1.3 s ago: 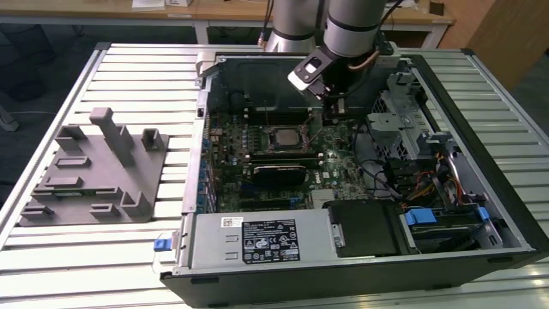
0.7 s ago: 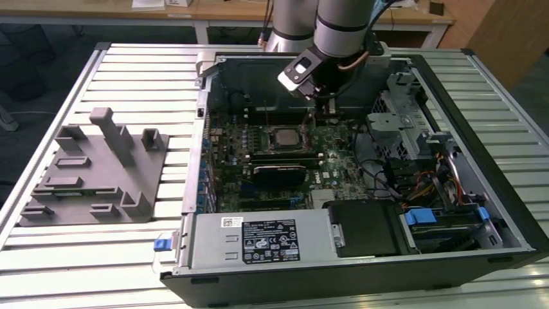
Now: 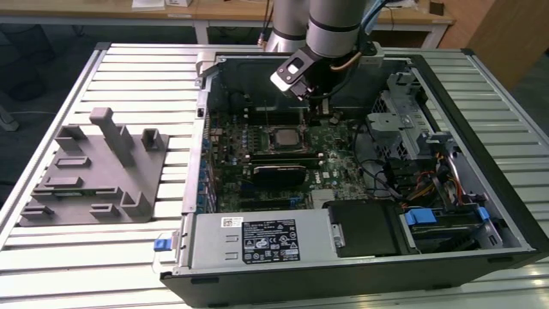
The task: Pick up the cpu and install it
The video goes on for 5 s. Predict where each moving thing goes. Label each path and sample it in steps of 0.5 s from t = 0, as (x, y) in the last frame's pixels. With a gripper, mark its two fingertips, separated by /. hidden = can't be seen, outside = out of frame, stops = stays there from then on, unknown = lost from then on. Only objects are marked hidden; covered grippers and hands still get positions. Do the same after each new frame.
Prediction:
metal CPU socket retention plate: (302, 129) (290, 136) stops
gripper: (313, 124)/(313, 124) (313, 124)/(313, 124) (313, 124)/(313, 124) (311, 125)/(311, 124) (306, 125)/(306, 125) (303, 126)/(303, 126) (303, 126)/(303, 126) (303, 126)/(303, 126) (302, 126)/(302, 126) (300, 127)/(300, 127) (296, 128)/(296, 127)

